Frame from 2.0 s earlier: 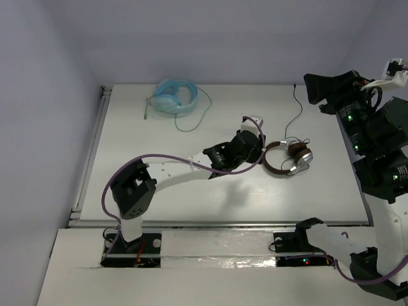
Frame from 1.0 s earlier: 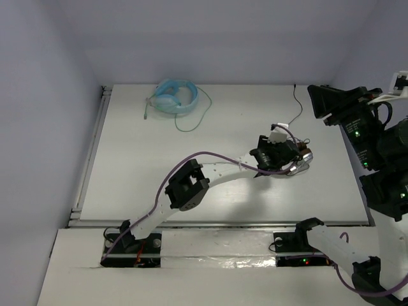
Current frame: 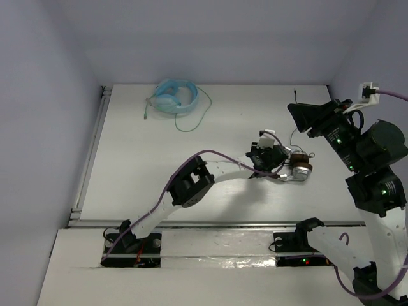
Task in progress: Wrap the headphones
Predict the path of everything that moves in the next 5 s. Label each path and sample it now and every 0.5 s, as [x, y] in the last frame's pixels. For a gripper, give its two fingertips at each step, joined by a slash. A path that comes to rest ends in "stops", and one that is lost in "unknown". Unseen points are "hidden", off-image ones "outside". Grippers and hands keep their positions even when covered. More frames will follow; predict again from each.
brown and silver wired headphones: [286, 164] [285, 163] [283, 162] [250, 131] [224, 112] [223, 105] [230, 99] [228, 98] [219, 93] [210, 93] [219, 120]
robot's left gripper: [253, 158]/[261, 159] [254, 155]/[262, 157] [257, 156]/[259, 156] [223, 117]/[225, 117] [187, 109]/[189, 109] [190, 92]/[193, 92] [199, 89]/[201, 89] [205, 102]/[207, 101] [205, 97]/[206, 96] [181, 98]/[183, 96] [185, 116]/[188, 115]
robot's right gripper: [290, 103]/[297, 103] [289, 103]/[297, 104] [295, 107]/[296, 107] [280, 100]/[280, 100] [264, 112]/[274, 105] [242, 137]/[250, 129] [240, 138]/[242, 136] [244, 113]/[244, 113] [222, 116]/[222, 116] [214, 139]/[214, 139] [217, 162]/[217, 162]

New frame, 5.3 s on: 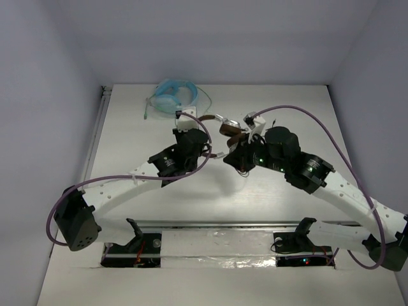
brown and silver wired headphones: [224, 136] [220, 169] [223, 169] [222, 166] [221, 164] [219, 165] [220, 158] [222, 150] [223, 143] [225, 129] [217, 112]
robot's left gripper: [190, 132]/[192, 132] [195, 161]/[197, 162] [195, 160]/[197, 161] [202, 163]/[204, 164] [198, 153]/[200, 155] [200, 147]/[202, 148] [202, 138]/[204, 139] [201, 132]/[203, 132] [200, 124]/[202, 125] [200, 116]/[202, 116] [196, 106]/[198, 106]
robot's right gripper: [223, 159]/[223, 159] [228, 165]/[228, 165] [240, 155]/[240, 155] [238, 144]/[238, 144] [238, 138]/[239, 138] [235, 136]/[238, 135] [229, 141]/[230, 140] [248, 139]/[257, 138] [230, 155]/[237, 151] [227, 154]/[231, 152] [225, 154]/[225, 154]

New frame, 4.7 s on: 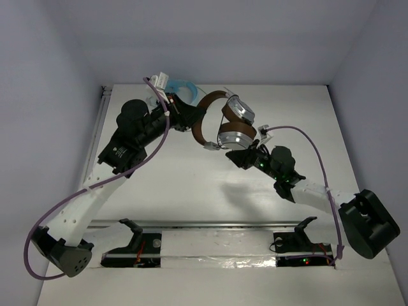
brown and silver wired headphones: [226, 122] [212, 105] [205, 109] [204, 127] [210, 162] [218, 176] [222, 177] [222, 177] [224, 163] [227, 160] [231, 156]
robot's left gripper: [203, 109]/[205, 110] [182, 104]/[185, 103] [170, 109]/[173, 108] [173, 129]/[176, 129] [181, 158]/[184, 158] [190, 166]/[193, 167] [194, 164]/[196, 165] [197, 159]/[200, 160] [197, 141]/[200, 142] [199, 140]/[201, 141] [203, 134]/[206, 136]
robot's right gripper: [225, 153]/[227, 152] [224, 163]/[224, 163] [223, 176]/[223, 176] [219, 180]/[219, 180] [228, 168]/[228, 168] [237, 154]/[237, 154] [234, 148]/[234, 148] [225, 151]/[229, 149] [221, 154]/[226, 150] [216, 156]/[220, 153] [213, 153]/[216, 152]

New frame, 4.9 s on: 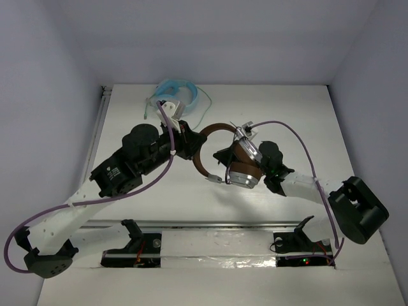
brown and silver wired headphones: [230, 157] [232, 146] [213, 119] [211, 122] [210, 137] [215, 154] [217, 157] [218, 160] [225, 171] [226, 174] [219, 174]
robot's left gripper: [203, 135]/[206, 136] [204, 128]/[207, 128] [180, 115]/[182, 114] [180, 121]/[183, 120] [179, 136]/[182, 135] [191, 158]/[194, 157] [192, 161]/[194, 160] [193, 164]/[196, 164] [199, 170]/[202, 170] [198, 169]/[201, 169] [188, 167]/[190, 167]
robot's right gripper: [213, 154]/[216, 152] [216, 152]/[216, 152] [217, 166]/[217, 166] [219, 177]/[219, 177] [214, 172]/[214, 172] [209, 155]/[209, 155] [209, 138]/[209, 138] [214, 132]/[215, 133] [211, 130]/[214, 133] [218, 118]/[227, 124] [246, 130]/[261, 136]

